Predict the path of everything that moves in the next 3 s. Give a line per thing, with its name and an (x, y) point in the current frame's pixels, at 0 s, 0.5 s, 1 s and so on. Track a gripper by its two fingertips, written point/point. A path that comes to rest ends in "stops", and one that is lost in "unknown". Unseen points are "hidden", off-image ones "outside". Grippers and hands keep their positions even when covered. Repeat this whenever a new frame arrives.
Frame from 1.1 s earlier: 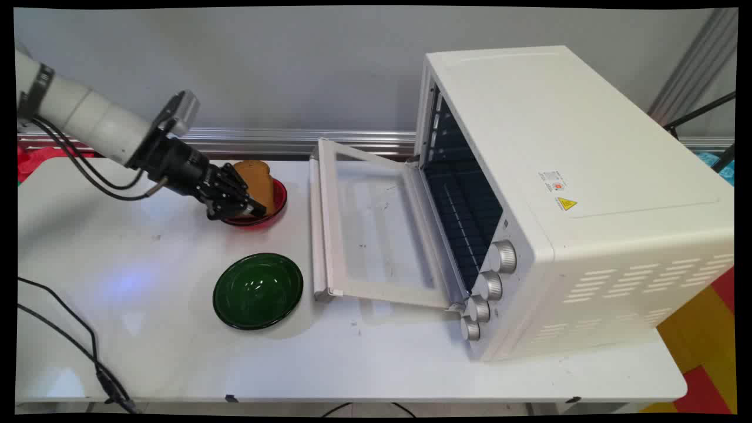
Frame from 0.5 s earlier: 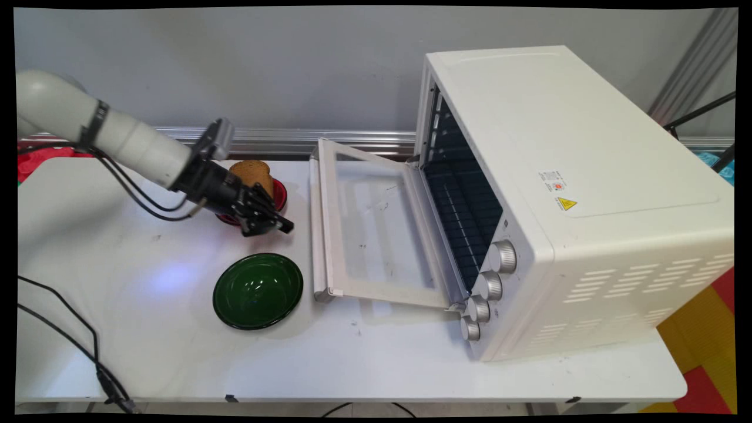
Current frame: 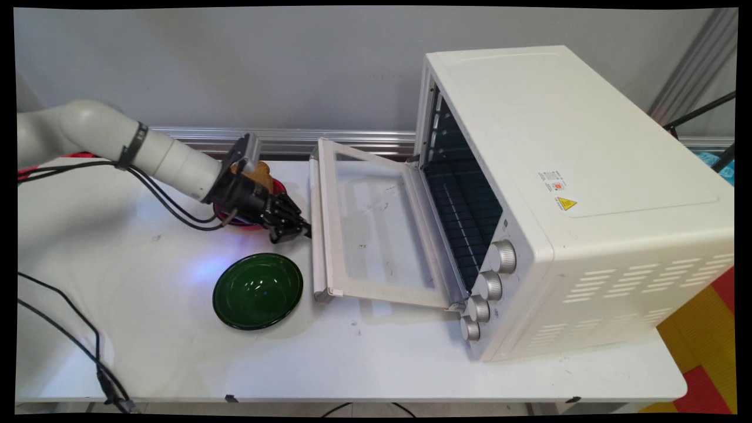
white oven door with glass window: (377, 226) (383, 219) (388, 212) (396, 205) (411, 199) (426, 192) (437, 187)
black robot gripper: (314, 237)/(316, 231) (325, 223)/(327, 217) (336, 208)/(339, 202) (347, 195)/(350, 189) (357, 186)/(360, 180) (367, 178)/(370, 172) (375, 172)/(377, 166)

